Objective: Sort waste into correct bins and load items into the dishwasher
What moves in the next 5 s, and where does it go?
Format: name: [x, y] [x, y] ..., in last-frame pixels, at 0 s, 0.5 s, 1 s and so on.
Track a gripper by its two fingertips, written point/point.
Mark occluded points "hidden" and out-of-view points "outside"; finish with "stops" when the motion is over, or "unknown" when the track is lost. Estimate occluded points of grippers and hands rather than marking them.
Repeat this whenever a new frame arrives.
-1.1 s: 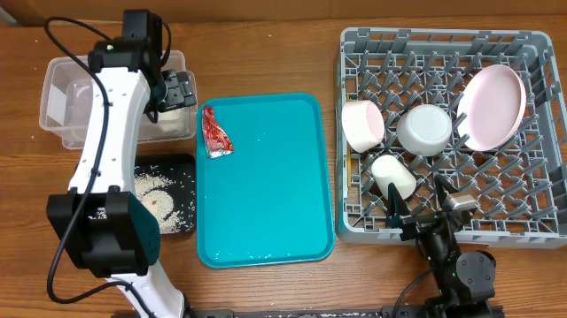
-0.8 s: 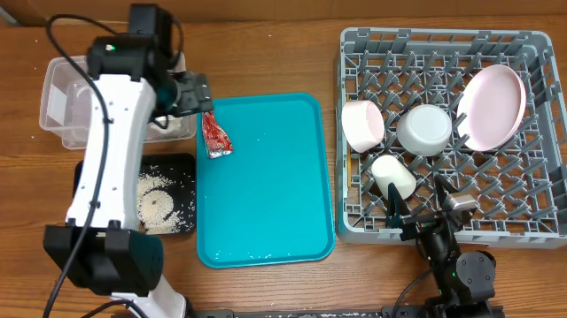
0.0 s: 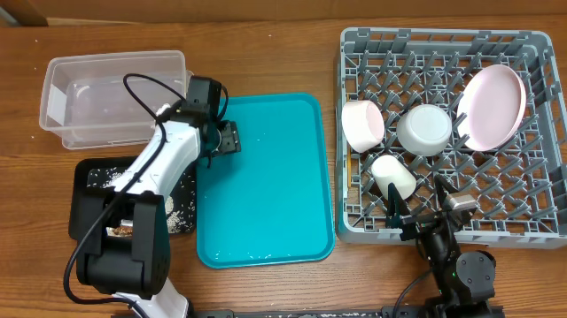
robot's left gripper: [204, 149]/[233, 143] [206, 157]/[237, 150] [224, 141]/[224, 141] [194, 98]/[194, 98] [145, 92]/[145, 92] [146, 88]/[146, 88] [134, 115]/[173, 94] [135, 125]/[186, 105] [142, 140]/[195, 123] [109, 117]/[175, 112] [91, 160]/[154, 149]

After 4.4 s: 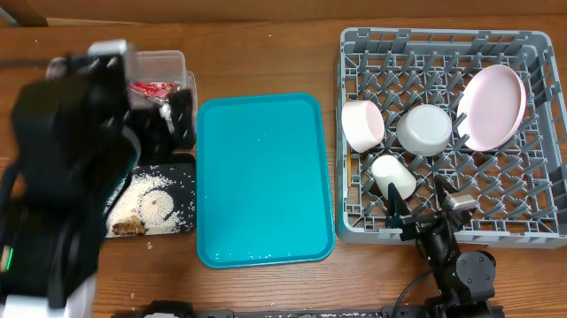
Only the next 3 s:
robot's left gripper: [122, 103]/[185, 99] [88, 161]/[153, 150] [132, 187]/[178, 176] [150, 194]/[186, 180] stops

